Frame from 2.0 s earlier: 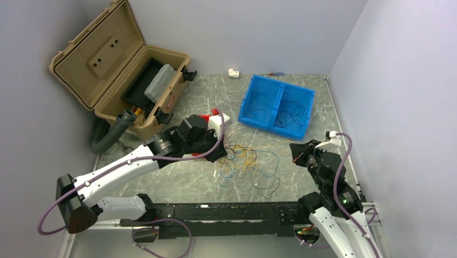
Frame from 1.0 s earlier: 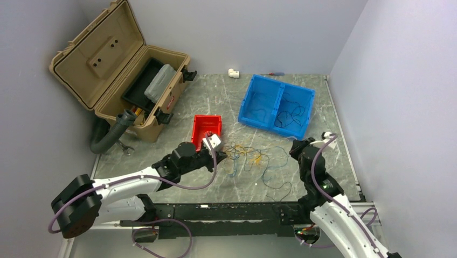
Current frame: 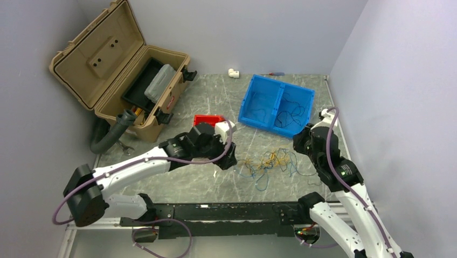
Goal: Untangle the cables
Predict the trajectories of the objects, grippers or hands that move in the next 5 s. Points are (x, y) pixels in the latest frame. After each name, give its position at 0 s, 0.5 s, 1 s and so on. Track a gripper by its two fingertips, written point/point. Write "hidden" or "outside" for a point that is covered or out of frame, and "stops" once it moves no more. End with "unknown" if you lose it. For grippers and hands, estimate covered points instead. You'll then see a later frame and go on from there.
yellow cable: (264, 162) (266, 163) (266, 163) (264, 163) (261, 161) (262, 158) (263, 150) (259, 147) (251, 140) (243, 136) (240, 144)
yellow cable: (276, 160) (278, 161) (277, 161) (274, 161) (270, 159) (271, 157) (274, 157) (280, 159) (290, 161) (290, 161) (278, 161)
blue cable: (268, 170) (273, 171) (273, 171) (268, 171) (262, 170) (264, 167) (264, 166) (276, 170) (287, 168) (288, 168) (279, 164)
black cable: (280, 165) (281, 166) (281, 166) (277, 165) (273, 163) (271, 160) (264, 146) (249, 131) (240, 126) (237, 127) (239, 144)
robot's left gripper: (225, 152)/(236, 162) (249, 155)/(258, 165) (262, 162)/(266, 165) (264, 160)/(264, 160) (265, 156)/(265, 156) (263, 150)/(263, 150) (243, 121)/(243, 121) (206, 105)/(206, 105) (184, 101)/(184, 101) (169, 99)/(169, 99) (202, 114)/(202, 115)
robot's right gripper: (294, 136)/(296, 137) (298, 139)/(311, 145) (297, 144)/(308, 150) (281, 160)/(291, 166) (270, 158)/(278, 163) (274, 158)/(282, 163) (288, 160)/(293, 166) (295, 159)/(300, 166) (304, 156)/(309, 163) (304, 156)/(310, 164) (291, 146)/(300, 151)

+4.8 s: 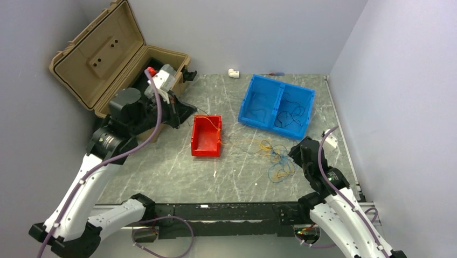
yellow cable: (241, 143) (240, 148) (241, 154) (233, 178) (233, 176) (233, 174) (233, 172) (233, 172) (233, 172) (230, 172) (223, 166)
yellow cable: (278, 161) (276, 162) (276, 162) (272, 162) (274, 162) (276, 162) (276, 161) (275, 161) (275, 160) (267, 160) (250, 154)
blue cable: (280, 165) (276, 163) (276, 162) (272, 165) (274, 161) (276, 158) (276, 156) (276, 156) (276, 156) (270, 156) (255, 150)
black cable: (238, 140) (241, 152) (241, 159) (224, 185) (221, 180) (219, 175) stops
robot's left gripper: (196, 108)/(196, 108) (203, 121)/(204, 122) (206, 142)/(206, 142) (209, 152)/(219, 164) (230, 141)/(240, 151) (254, 145)/(265, 153) (262, 137)/(273, 144) (261, 138)/(271, 144) (265, 140)/(274, 146) (267, 150)/(267, 150) (247, 135)/(247, 135)
robot's right gripper: (293, 148)/(301, 154) (277, 146)/(290, 150) (276, 152)/(287, 156) (271, 154)/(272, 154) (269, 137)/(281, 140) (287, 148)/(299, 155) (287, 153)/(296, 162) (288, 150)/(294, 160) (284, 150)/(288, 159) (287, 160)/(287, 160) (303, 158)/(303, 158)

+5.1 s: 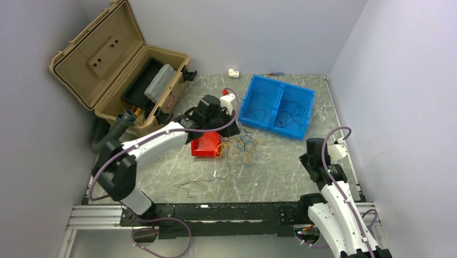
yellow cable: (218, 161) (211, 149) (207, 146) (218, 154) (222, 153) (223, 153) (223, 153) (225, 153) (227, 154) (229, 156) (232, 157)
yellow cable: (241, 148) (222, 139) (217, 135) (236, 145) (240, 145) (241, 145) (241, 145) (241, 145) (242, 146) (243, 147) (246, 148)
blue cable: (246, 145) (231, 137) (225, 134) (242, 146) (246, 146) (246, 143) (246, 144) (246, 146) stops
black cable: (214, 170) (208, 166) (203, 164) (210, 169) (213, 168) (214, 168) (215, 167) (215, 168) (216, 168) (218, 169) (221, 170)
robot's left gripper: (240, 132)/(240, 132) (224, 119)/(224, 119) (219, 118)/(219, 118) (238, 127)/(238, 127) (244, 127)/(244, 127) (245, 125)/(245, 125) (246, 126)/(246, 126) (247, 128)/(247, 128) (251, 129)/(251, 129) (255, 132)/(255, 132) (257, 134)/(257, 134)
robot's right gripper: (307, 158)/(307, 158) (314, 157)/(314, 157) (286, 139)/(296, 147) (263, 137)/(269, 142) (266, 136)/(271, 139) (265, 139)/(270, 140) (258, 142)/(264, 143) (257, 142)/(260, 149) (253, 144)/(255, 152) (254, 142)/(256, 151) (256, 138)/(259, 147)

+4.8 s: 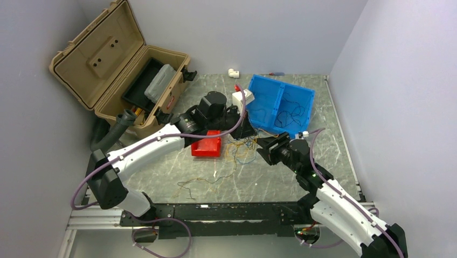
yellow cable: (231, 157) (234, 158) (235, 159) (230, 152) (212, 139) (193, 137) (185, 136) (193, 137) (207, 139) (220, 142) (222, 147)
yellow cable: (245, 148) (249, 149) (251, 150) (257, 153) (271, 157) (269, 153) (264, 161) (254, 165) stops
blue cable: (246, 147) (250, 148) (253, 150) (264, 153) (275, 158) (273, 156) (282, 161) (279, 163) (275, 163) (272, 163) (269, 164)
black cable: (220, 170) (223, 172) (224, 172) (227, 167) (238, 158) (236, 150) (239, 154) (240, 159) (243, 162) (247, 164) (249, 166)
robot's left gripper: (257, 133)/(257, 133) (259, 136)/(259, 136) (261, 137)/(261, 137) (253, 123)/(253, 123) (200, 105)/(200, 105) (174, 107)/(174, 107) (160, 102)/(160, 102) (198, 108)/(198, 108) (223, 118)/(223, 118) (227, 114)/(227, 114) (227, 112)/(227, 112)
robot's right gripper: (256, 139)/(258, 148) (256, 138)/(258, 147) (257, 140)/(258, 144) (271, 152)/(271, 153) (307, 158)/(307, 159) (317, 158)/(318, 158) (318, 155)/(319, 156) (278, 139)/(294, 142) (240, 151)/(247, 138) (228, 159)/(232, 144) (229, 150)/(229, 150)

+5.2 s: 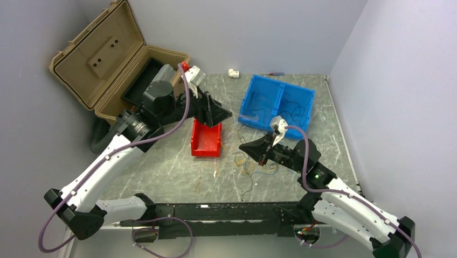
yellow cable: (223, 150) (221, 169) (221, 172) (221, 173) (221, 173) (226, 160) (224, 121) (218, 98) (217, 98) (208, 112) (192, 132)
robot's left gripper: (221, 105)/(231, 113) (219, 122)/(233, 131) (218, 148)/(231, 158) (227, 160)/(237, 168) (237, 173)/(241, 176) (236, 168)/(236, 168) (218, 108)/(218, 108) (210, 80)/(210, 80) (214, 85)/(214, 85) (205, 98)/(205, 98) (192, 121)/(192, 121)
robot's right gripper: (240, 146)/(240, 146) (258, 139)/(259, 139) (267, 138)/(267, 138) (266, 139)/(266, 139) (267, 138)/(267, 138) (272, 138)/(273, 138) (273, 154)/(273, 154) (270, 159)/(281, 162) (269, 141)/(286, 141) (274, 125)/(292, 126) (251, 128)/(268, 122)

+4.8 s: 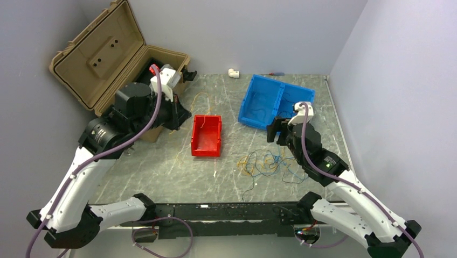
yellow cable: (191, 128) (196, 139) (202, 140) (202, 141) (204, 143) (207, 144) (212, 145) (208, 142) stops
robot's left gripper: (191, 114)/(191, 114) (194, 129)/(194, 129) (204, 131)/(204, 131) (207, 131)/(207, 131) (209, 129)/(209, 129) (208, 128)/(208, 128) (207, 126)/(207, 126) (206, 127)/(206, 127) (206, 125)/(206, 125) (207, 127)/(207, 127) (205, 122)/(205, 122)
robot's right gripper: (267, 126)/(286, 126) (227, 134)/(240, 119) (210, 139)/(220, 115) (191, 134)/(204, 111) (198, 131)/(201, 125) (205, 131)/(205, 131) (208, 137)/(208, 136) (209, 139)/(209, 138) (203, 147)/(214, 132) (202, 134)/(210, 124) (202, 127)/(202, 127)

